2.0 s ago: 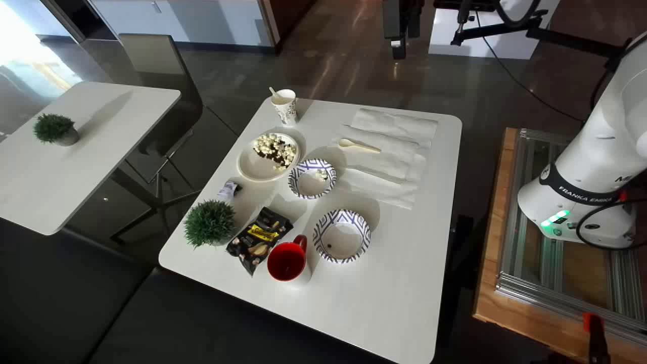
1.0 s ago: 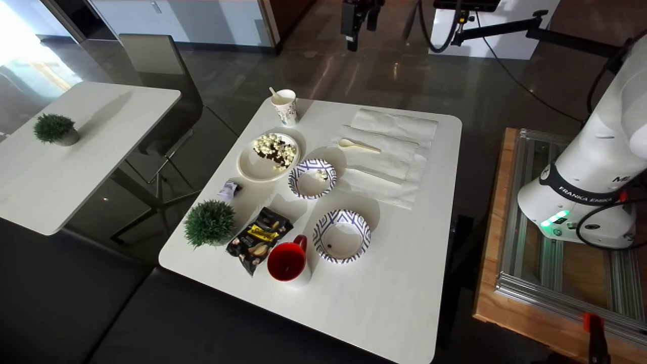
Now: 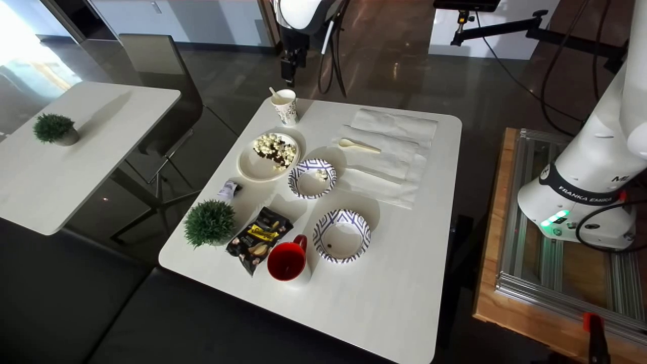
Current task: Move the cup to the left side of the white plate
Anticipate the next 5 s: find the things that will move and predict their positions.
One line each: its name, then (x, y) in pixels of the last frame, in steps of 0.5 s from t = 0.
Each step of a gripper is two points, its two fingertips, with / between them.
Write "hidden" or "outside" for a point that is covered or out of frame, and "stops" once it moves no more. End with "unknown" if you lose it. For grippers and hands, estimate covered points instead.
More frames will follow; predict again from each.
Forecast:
patterned paper cup with spoon: (285, 107) (285, 107) (285, 107) (285, 107) (286, 108) (286, 108) (285, 107) (283, 105) (288, 100) (297, 106) (291, 138)
gripper: (302, 67)/(292, 86) (291, 87)/(282, 105) (288, 90)/(280, 108) (285, 95)/(277, 113) (286, 101)/(279, 116) (286, 102)/(280, 115) (282, 106)/(280, 111) (280, 106)/(279, 107) (281, 97)/(280, 98) (291, 104)/(291, 105) (284, 139)/(284, 140)

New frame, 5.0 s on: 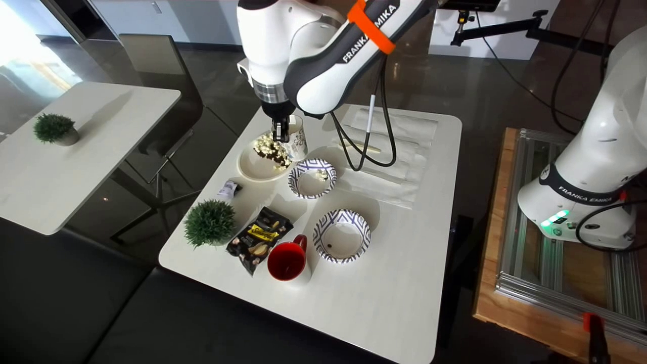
patterned paper cup with spoon: (291, 138) (283, 161) (281, 161) (261, 139) (242, 149) (234, 168) (238, 178) (239, 186) (240, 194) stops
gripper: (284, 139)/(284, 140) (273, 165)/(273, 167) (273, 165)/(273, 167) (256, 141)/(256, 142) (241, 149)/(241, 150) (235, 166)/(236, 167) (241, 178)/(242, 179) (244, 187)/(245, 187) (245, 192)/(246, 193) (234, 179)/(247, 188) (245, 140)/(262, 153)

